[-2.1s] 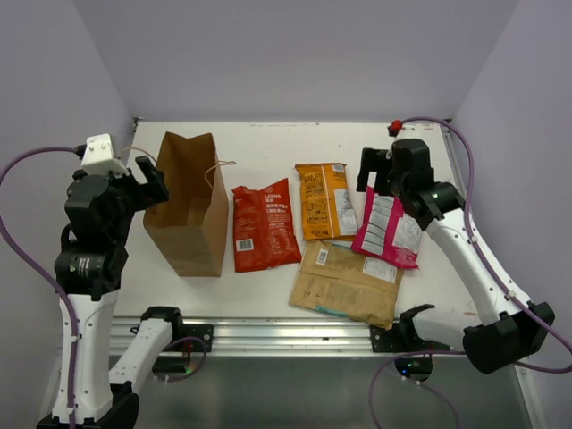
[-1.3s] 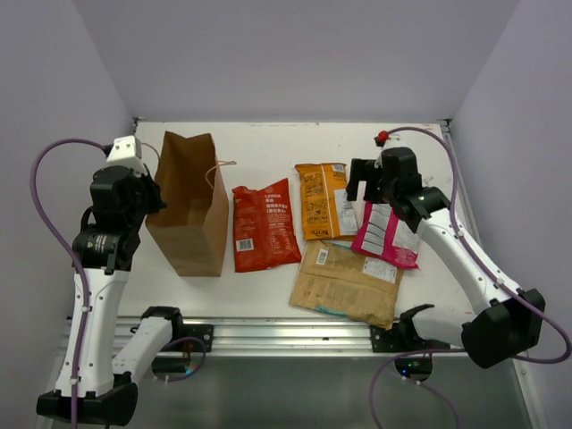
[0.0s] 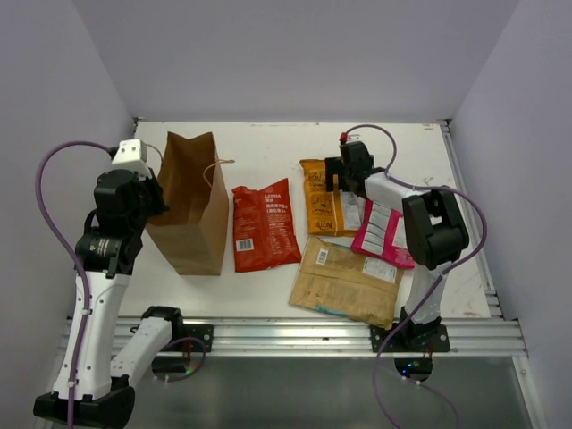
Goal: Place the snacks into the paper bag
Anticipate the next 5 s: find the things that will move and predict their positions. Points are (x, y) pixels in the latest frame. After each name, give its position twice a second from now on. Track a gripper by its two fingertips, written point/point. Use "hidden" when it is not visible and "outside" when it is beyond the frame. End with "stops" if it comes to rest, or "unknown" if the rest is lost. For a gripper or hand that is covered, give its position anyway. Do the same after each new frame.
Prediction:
orange snack bag: (331, 198) (320, 185) (319, 187) (287, 91) (212, 80) (191, 115) (194, 139) (194, 170) (196, 213) stops
robot's right gripper: (332, 185)/(359, 183) (325, 172)/(342, 169) (336, 169)/(338, 169) (320, 61)/(321, 61) (229, 54)/(229, 53) (208, 76)/(208, 75) (208, 106)/(208, 105) (200, 128)/(200, 112) (215, 138)/(220, 109) (261, 157)/(283, 145) (274, 194)/(295, 193)

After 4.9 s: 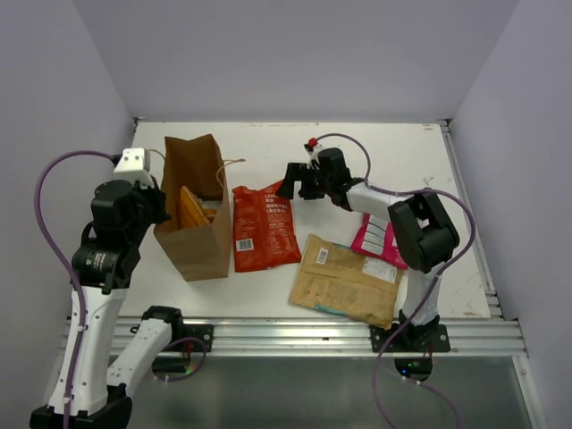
brown paper bag: (193, 208) (192, 208) (192, 208) (194, 209) (196, 213) (197, 216) stops
orange snack bag: (198, 213) (197, 213) (197, 213) (198, 213) (198, 218) (200, 219) (201, 220) (203, 220) (203, 220) hidden (193, 225)
red snack bag: (265, 227) (262, 227) (264, 204) (252, 73) (194, 115) (197, 125) (203, 132) (216, 130) (207, 125) (195, 158) (206, 201)
robot's right gripper: (277, 194)/(298, 193) (273, 201)/(283, 201) (279, 178)/(280, 178) (267, 27)/(268, 26) (189, 102)/(190, 102) (203, 104)/(204, 104) (217, 112)/(218, 111) (221, 111)/(222, 111) (219, 107)/(220, 107) (183, 133)/(184, 132) (183, 145)/(225, 116)

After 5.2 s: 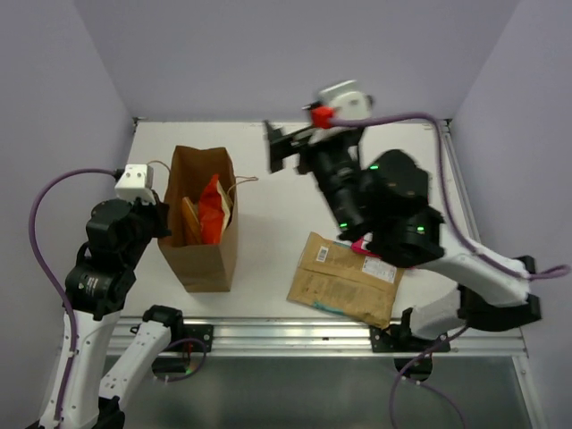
red snack bag: (214, 214) (214, 214) (214, 215) (214, 215) (214, 216) (213, 217) (210, 221) (212, 224) (213, 226) (214, 226) (214, 232)
pink snack bag: (391, 228) (391, 228) (391, 228) (383, 218) (320, 151) (216, 110) (184, 169) (181, 187) (177, 202) (180, 202) (183, 208)
robot's right gripper: (264, 120)/(317, 99) (344, 194)/(375, 189) (361, 214)/(390, 214) (373, 219)/(374, 219) (339, 114)/(340, 114) (205, 90)/(206, 89) (174, 160)/(175, 160) (168, 186)/(168, 186) (160, 214)/(160, 214) (168, 228)/(198, 202) (201, 170)/(240, 146)

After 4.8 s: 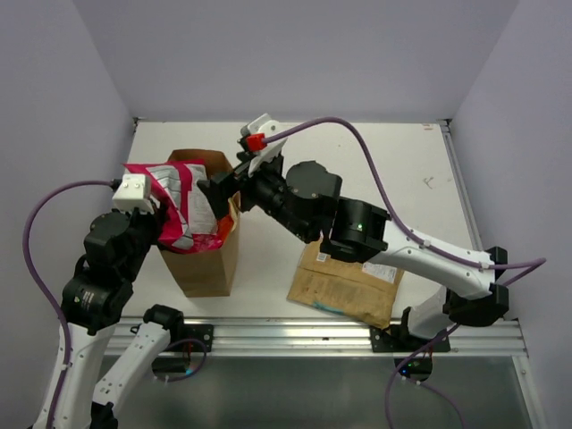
brown paper bag: (200, 223) (192, 232) (189, 235) (189, 233) (189, 232) (188, 232) (186, 234) (184, 234) (186, 241) (181, 243) (176, 240)
red snack bag: (215, 225) (212, 245) (210, 254) (211, 251) (212, 249) (210, 249) (207, 255) (205, 256) (207, 264) (204, 266) (201, 264)
pink snack bag: (181, 203) (187, 217) (189, 224) (189, 222) (189, 220) (188, 220) (185, 228) (183, 231) (187, 236) (185, 240) (181, 241)
tan snack pouch: (346, 281) (346, 281) (343, 276) (338, 267) (333, 258) (259, 123) (179, 201) (178, 214) (189, 230) (187, 236) (182, 237)
robot's left gripper: (164, 209)/(164, 209) (156, 208)/(156, 208) (156, 206)/(156, 206) (157, 204)/(157, 204) (157, 203)/(157, 203) (155, 203)/(155, 203) (152, 204)/(152, 204) (149, 205)/(149, 205) (150, 205)/(150, 205) (159, 212)/(159, 212) (156, 210)/(156, 210)
robot's right gripper: (198, 182)/(236, 154) (262, 206)/(298, 191) (325, 273)/(355, 261) (331, 269)/(351, 263) (329, 235)/(329, 235) (249, 116)/(250, 116) (157, 202)/(157, 202) (152, 217)/(153, 217) (170, 225)/(171, 224) (198, 256)/(198, 256) (187, 237)/(188, 236)

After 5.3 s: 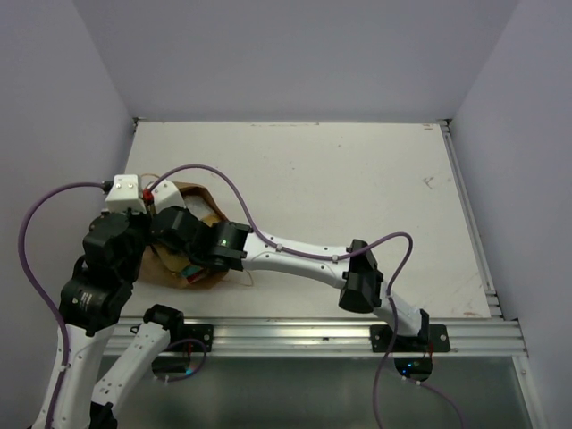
brown paper bag: (173, 238) (142, 242) (137, 231) (143, 223) (146, 246) (150, 254) (154, 250) (158, 247) (155, 250) (167, 243) (173, 238)
red snack bag: (198, 262) (185, 258) (185, 245) (190, 225) (192, 235) (198, 252) (199, 244) (199, 236) (198, 234) (208, 233) (211, 232)
pink snack bag: (179, 241) (169, 242) (170, 231) (175, 213) hidden hidden hidden (175, 230) (175, 231) (180, 228) (182, 227)
tan snack pouch: (179, 237) (168, 236) (169, 221) (166, 197) (171, 209) (188, 228) (231, 249) (268, 266) (269, 264) (275, 264) (278, 265)
robot's right gripper: (171, 226)/(171, 225) (154, 226)/(155, 226) (148, 211)/(149, 210) (142, 184)/(143, 184) (129, 203)/(138, 199) (160, 197)/(190, 177) (217, 222)/(243, 210) (213, 229)/(237, 217) (218, 222)/(218, 222) (217, 169)/(218, 169) (227, 206)/(245, 195)

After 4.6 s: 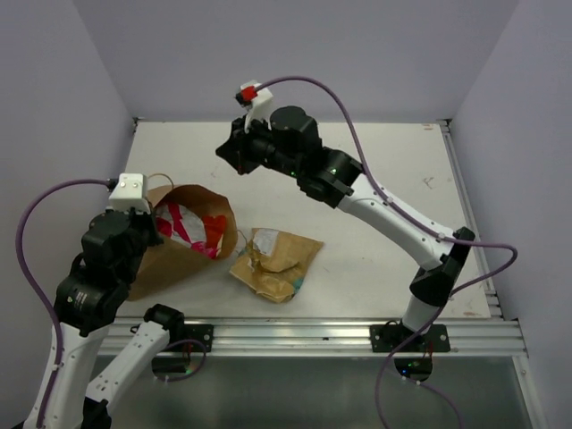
brown paper bag: (170, 241) (174, 238) (178, 234) (190, 227) (204, 222) (201, 223) stops
red snack bag: (210, 233) (212, 231) (214, 230) (221, 220) (232, 210) (229, 209) stops
pink snack bag: (181, 227) (182, 227) (183, 226) (190, 223) (200, 221) (197, 220) stops
tan snack pouch: (276, 264) (278, 266) (280, 268) (281, 269) (281, 269) (281, 269) (281, 269) (281, 269) (285, 251) (268, 187) (208, 152)
robot's right gripper: (218, 152)/(218, 151) (235, 221)/(252, 211) (230, 214)/(230, 214) (220, 161)/(220, 161) (224, 182)/(240, 173) (270, 227)/(293, 202) (261, 290)/(281, 266) (248, 310)/(266, 284) (270, 284)/(270, 284) (282, 167)/(283, 166) (204, 120)/(204, 120)

